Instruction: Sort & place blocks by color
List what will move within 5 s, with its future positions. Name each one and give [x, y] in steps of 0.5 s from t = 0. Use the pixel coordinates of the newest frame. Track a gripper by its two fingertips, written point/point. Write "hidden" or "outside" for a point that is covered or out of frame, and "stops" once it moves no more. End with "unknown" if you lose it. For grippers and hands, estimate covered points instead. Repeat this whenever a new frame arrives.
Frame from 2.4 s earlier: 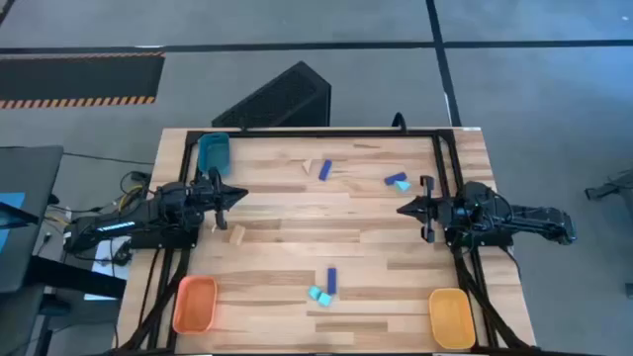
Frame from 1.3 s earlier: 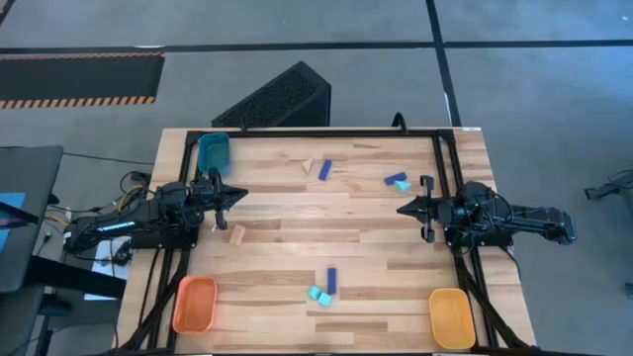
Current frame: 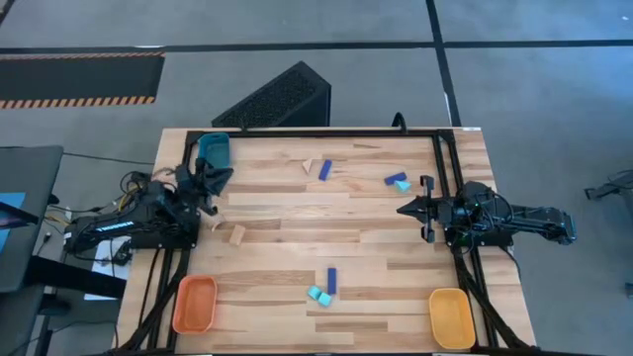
teal triangular block: [403, 185] [403, 185] [403, 185] [403, 185] [403, 185] [403, 185] [403, 185] [403, 185] hidden hidden [297, 181]
robot's left gripper: [234, 170]/[234, 170] [240, 172]/[240, 172] [250, 173]/[250, 173] [252, 161]/[253, 161] [280, 157]/[285, 162] [272, 168]/[277, 173] [271, 170]/[276, 175] [267, 178]/[273, 183] [267, 186]/[273, 191] [290, 180]/[296, 191] [296, 171]/[302, 193]
robot's right gripper: [397, 213]/[396, 211] [399, 188]/[399, 186] [395, 173]/[396, 172] [389, 168]/[391, 167] [396, 182]/[406, 175] [398, 189]/[408, 180] [396, 188]/[405, 180] [397, 191]/[405, 183] [396, 197]/[401, 193] [330, 183]/[333, 180] [294, 190]/[295, 186]

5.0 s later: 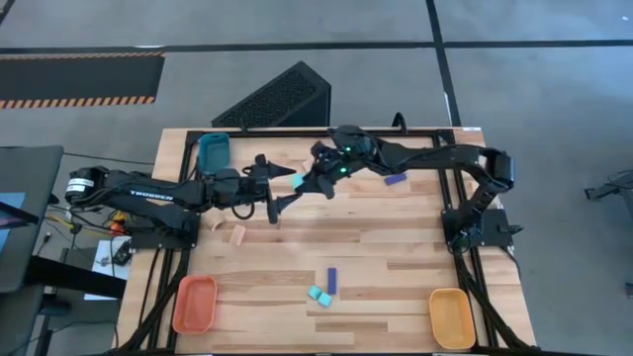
teal triangular block: [297, 181] [295, 180] [288, 170] [280, 156] hidden hidden hidden [217, 162] stops
robot's left gripper: [296, 171]/[302, 193] [298, 172]/[302, 191] [296, 168]/[299, 179] [252, 141]/[261, 148] [212, 149]/[222, 148] [209, 156]/[223, 155] [235, 161]/[248, 162] [270, 191]/[279, 197] [279, 238]/[280, 252] [295, 287]/[293, 302] [295, 289]/[294, 305]
robot's right gripper: [294, 190]/[295, 186] [292, 191]/[291, 187] [290, 184]/[289, 179] [308, 152]/[315, 147] [323, 168]/[332, 161] [345, 172]/[354, 164] [337, 197]/[344, 187] [325, 226]/[329, 214] [328, 276]/[331, 259] [330, 307]/[335, 290] [319, 305]/[325, 289]

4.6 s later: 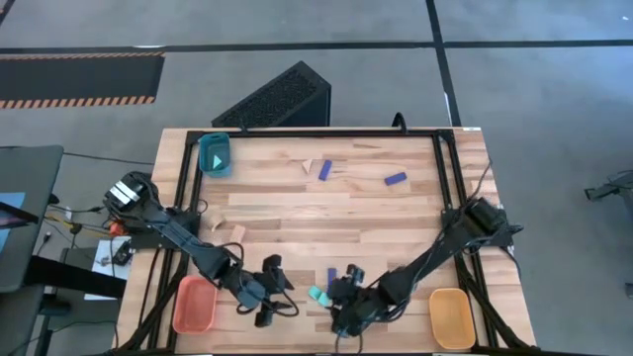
teal cube: [315, 293] [304, 288] [294, 284] stops
teal cube: [324, 300] hidden hidden hidden hidden hidden hidden hidden [312, 272] [299, 263] [295, 233]
robot's left gripper: [295, 289]/[293, 305] [294, 288]/[293, 304] [287, 287]/[288, 302] [277, 291]/[278, 306] [274, 289]/[276, 304] [276, 285]/[279, 299] [276, 277]/[280, 292] [283, 263]/[286, 275] [296, 260]/[294, 270] [301, 254]/[299, 266] [304, 250]/[303, 255]
robot's right gripper: [325, 311]/[330, 294] [319, 305]/[325, 289] [309, 297]/[313, 279] [303, 295]/[309, 270] [308, 289]/[316, 271] [309, 282]/[312, 275] [313, 270]/[317, 262] [333, 267]/[339, 258] [308, 276]/[312, 265] [298, 268]/[300, 256] [293, 259]/[295, 247]

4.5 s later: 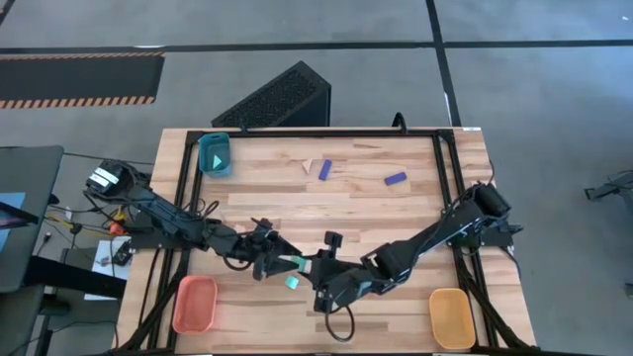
teal cube: [299, 263] [295, 233] [291, 202] [289, 184] hidden hidden [222, 165] hidden hidden [222, 165] [222, 165]
robot's left gripper: [301, 254]/[299, 266] [304, 250]/[303, 255] [307, 213]/[309, 216] [277, 164]/[281, 164] [241, 156]/[247, 156] [214, 151]/[221, 152] [210, 150]/[224, 152] [235, 160]/[244, 164] [260, 188]/[267, 196] [271, 219]/[275, 228] [272, 245]/[274, 256]
robot's right gripper: [298, 268]/[300, 256] [293, 259]/[295, 247] [306, 218]/[310, 202] [334, 181]/[339, 170] [330, 193]/[334, 185] [315, 195]/[317, 187] [313, 206]/[315, 197] [313, 216]/[314, 207] [307, 238]/[310, 228] [311, 269]/[315, 257] [300, 310]/[302, 294]

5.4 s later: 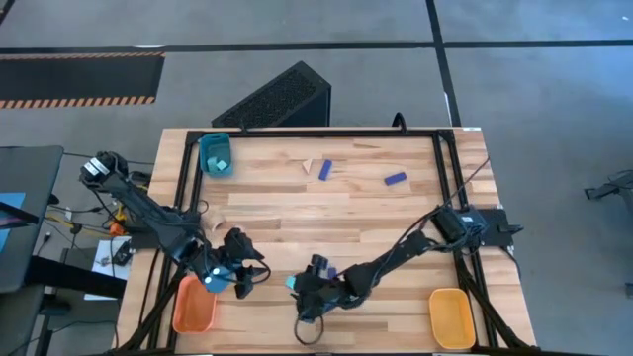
teal cube: [292, 283] [292, 283] [291, 279] [285, 264] [285, 264] [285, 264] [283, 265] [275, 271] [267, 276] [260, 281] hidden
robot's left gripper: [264, 258]/[267, 268] [257, 249]/[262, 258] [257, 249]/[263, 257] [259, 256]/[265, 263] [259, 252]/[265, 259] [258, 247]/[264, 254] [258, 245]/[264, 252] [253, 256]/[258, 264] [246, 287]/[253, 293] [250, 279]/[265, 286] [250, 277]/[263, 282]
robot's right gripper: [290, 295]/[294, 277] [289, 290]/[294, 272] [292, 285]/[296, 270] [299, 279]/[299, 278] [293, 265]/[295, 260] [280, 272]/[286, 253] [281, 270]/[288, 252] [277, 281]/[281, 263] [278, 280]/[287, 262] [291, 272]/[300, 254] [303, 259]/[311, 241]

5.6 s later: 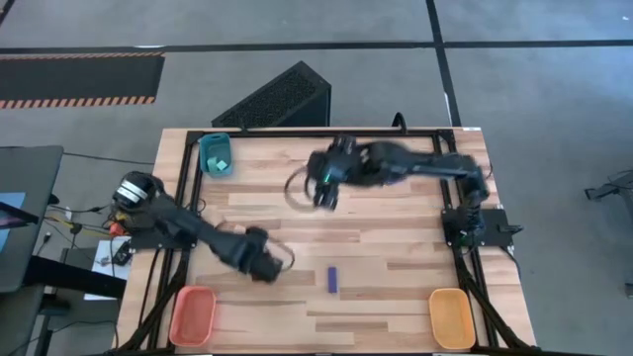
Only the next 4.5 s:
robot's left gripper: [256, 253]/[262, 255] [241, 180]/[248, 181] [218, 149]/[226, 150] [217, 141]/[228, 143] [242, 146]/[253, 150] [250, 150]/[261, 155] [269, 146]/[280, 151] [298, 151]/[307, 157] [289, 173]/[297, 181] [285, 181]/[293, 190]
robot's right gripper: [318, 180]/[325, 159] [329, 174]/[336, 158] [350, 178]/[359, 167] [376, 179]/[380, 164] [395, 188]/[395, 174] [391, 184]/[392, 181] [384, 199]/[386, 196] [419, 259]/[421, 256] [455, 299]/[458, 296] [445, 328]/[451, 323]

